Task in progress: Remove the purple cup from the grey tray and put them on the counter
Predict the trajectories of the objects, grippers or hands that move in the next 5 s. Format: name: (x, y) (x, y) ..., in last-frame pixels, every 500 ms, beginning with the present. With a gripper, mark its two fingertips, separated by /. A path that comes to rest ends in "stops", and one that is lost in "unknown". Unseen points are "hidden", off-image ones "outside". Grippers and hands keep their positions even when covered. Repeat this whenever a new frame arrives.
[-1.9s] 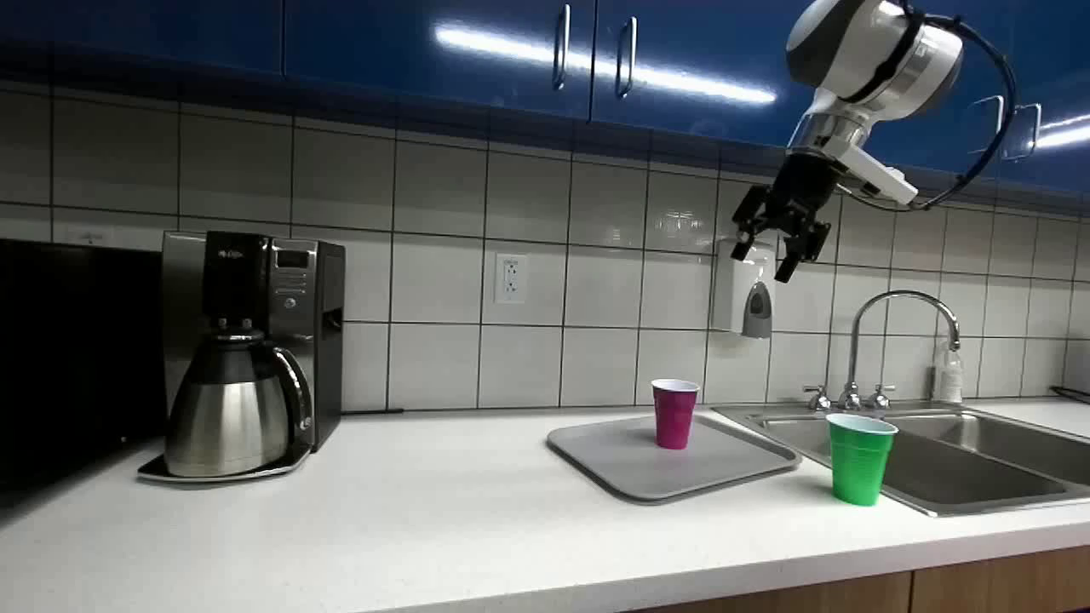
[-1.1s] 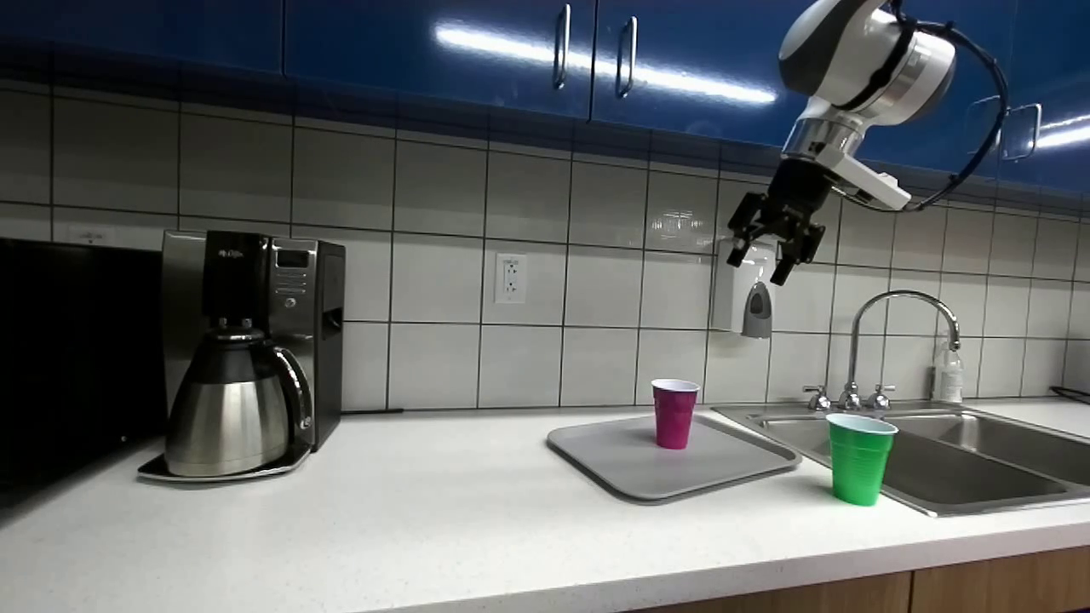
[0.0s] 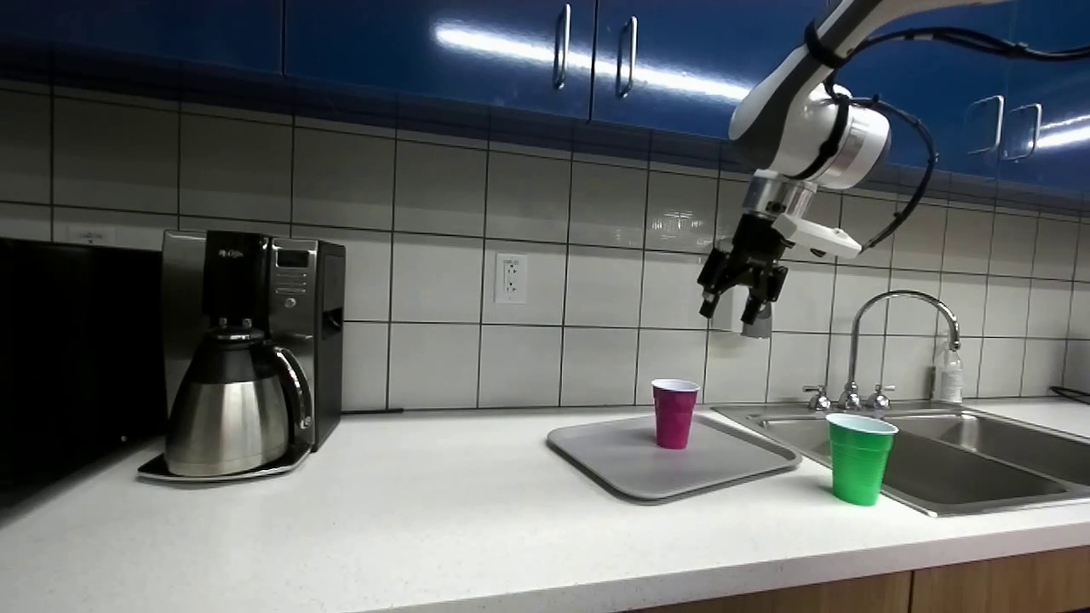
purple plastic cup: (674, 414) (674, 414) (674, 414) (674, 414) (674, 414) (674, 414) (674, 414) (674, 415) (670, 408) (665, 400) (657, 391)
gripper: (745, 322)/(708, 318) (726, 342)/(690, 341) (704, 352)/(670, 353) (690, 362)/(657, 364) (680, 371)/(648, 374) (674, 384)/(644, 389) (673, 395)/(643, 401) (664, 401)/(648, 404) (655, 397)/(653, 397) (652, 393)/(650, 393) (644, 373)/(642, 373)

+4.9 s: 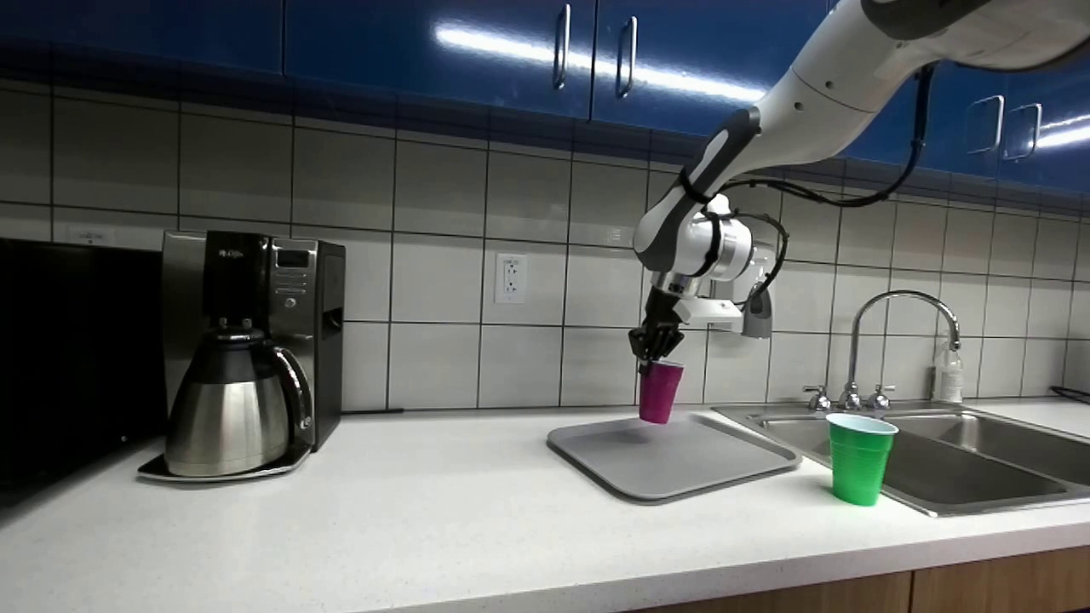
purple plastic cup: (659, 392) (640, 389) (620, 387) (594, 390) (574, 397) (555, 408) (541, 422) (536, 434) stops
gripper: (645, 375)/(644, 375) (629, 367)/(627, 368) (605, 369)/(604, 369) (581, 371)/(579, 371) (560, 375)/(558, 376) (541, 386)/(540, 386) (526, 402)/(525, 403) (522, 414)/(521, 414) (522, 419)/(519, 421) (529, 412)/(513, 422) (533, 396)/(510, 410)

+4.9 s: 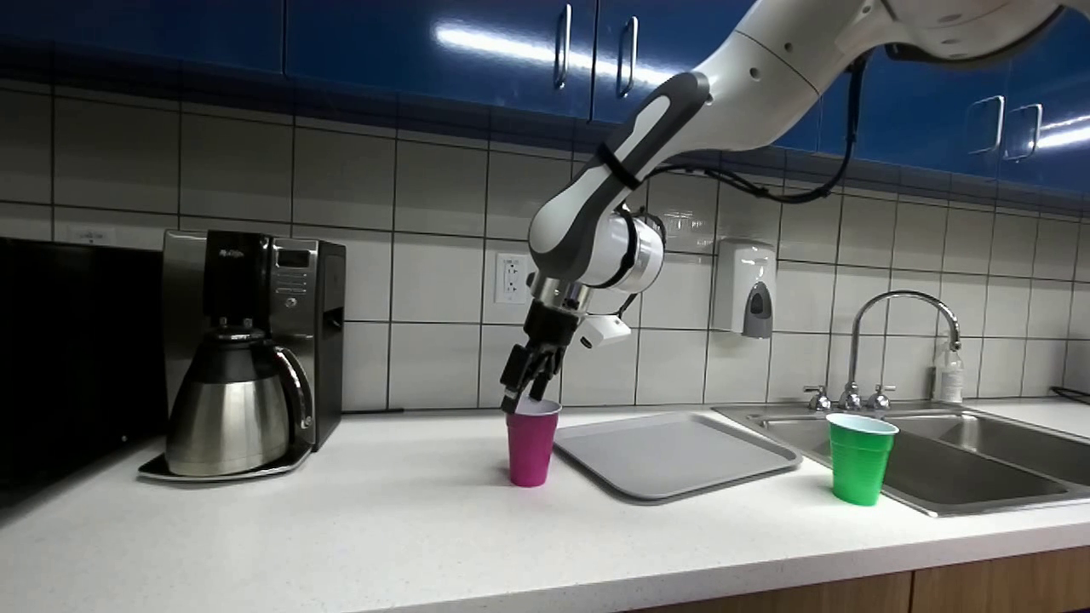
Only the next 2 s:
gripper: (532, 398)/(510, 412) (541, 375)/(519, 388) (570, 356)/(547, 366) (590, 345)/(568, 353) (614, 332)/(593, 340)

